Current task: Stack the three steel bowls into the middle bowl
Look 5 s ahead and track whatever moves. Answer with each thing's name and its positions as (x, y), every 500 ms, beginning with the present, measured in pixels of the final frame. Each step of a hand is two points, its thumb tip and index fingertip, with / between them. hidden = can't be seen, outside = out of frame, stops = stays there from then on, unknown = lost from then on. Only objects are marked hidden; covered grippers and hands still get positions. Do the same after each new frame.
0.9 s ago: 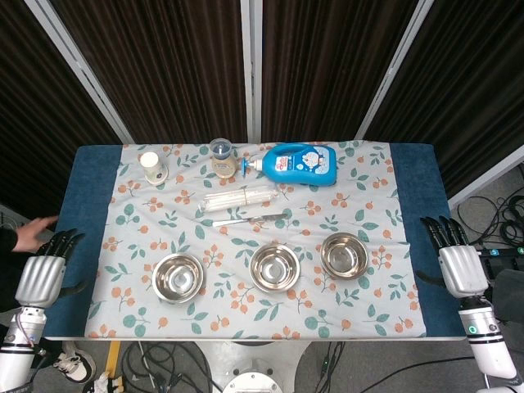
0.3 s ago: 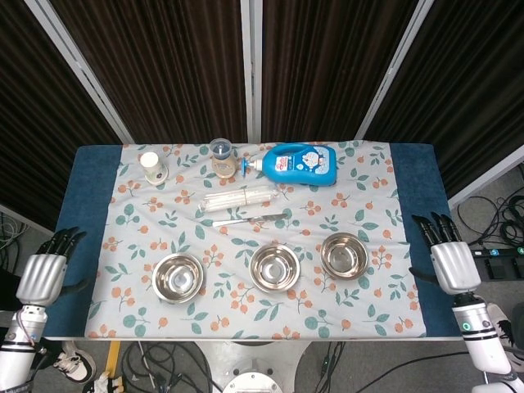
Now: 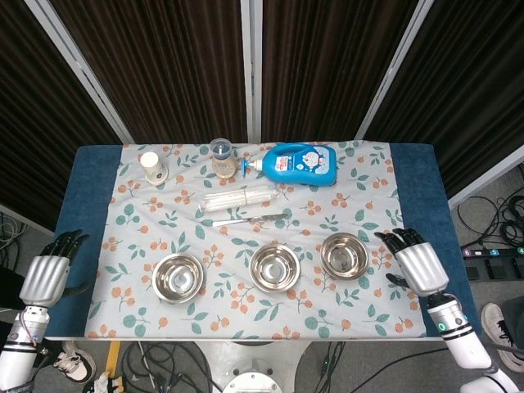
steel bowl: (344, 255) (344, 255) (344, 255) (342, 254) (345, 254) (316, 256) (281, 261) (271, 265) stops
left robot hand: (91, 282)/(89, 235) (87, 282)/(84, 235) (84, 283)/(81, 236) (82, 283)/(79, 235) (82, 283)/(80, 235) (79, 281)/(76, 232) (75, 281)/(71, 232) (71, 281)/(66, 232) (88, 281)/(88, 233) (129, 298)/(149, 262) (151, 303)/(171, 277)
right robot hand: (386, 275)/(374, 233) (358, 291)/(340, 255) (349, 282)/(333, 252) (344, 277)/(332, 255) (341, 273)/(336, 251) (313, 275)/(308, 252) (290, 281)/(281, 261) (282, 281)/(271, 262) (323, 269)/(305, 242) (360, 233)/(355, 205) (378, 230)/(375, 202)

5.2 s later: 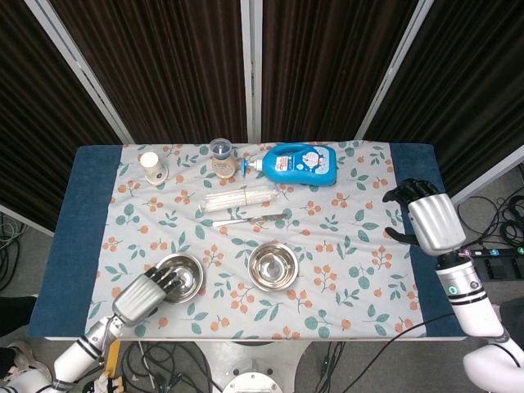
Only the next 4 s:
steel bowl: (178, 278) (178, 278) (178, 278) (177, 278) (186, 282) (194, 276) (248, 264) (268, 263) (272, 265)
left robot hand: (161, 305)/(180, 282) (168, 298)/(179, 279) (172, 300)/(182, 282) (176, 301)/(187, 287) (181, 305)/(192, 291) (188, 300)/(204, 286) (240, 290)/(258, 276) (255, 284)/(271, 271) (229, 266)/(243, 252)
right robot hand: (386, 229)/(383, 201) (389, 229)/(386, 200) (391, 230)/(388, 200) (394, 230)/(391, 199) (396, 230)/(393, 198) (400, 227)/(397, 193) (432, 213)/(435, 176) (442, 210)/(448, 171) (435, 214)/(441, 176)

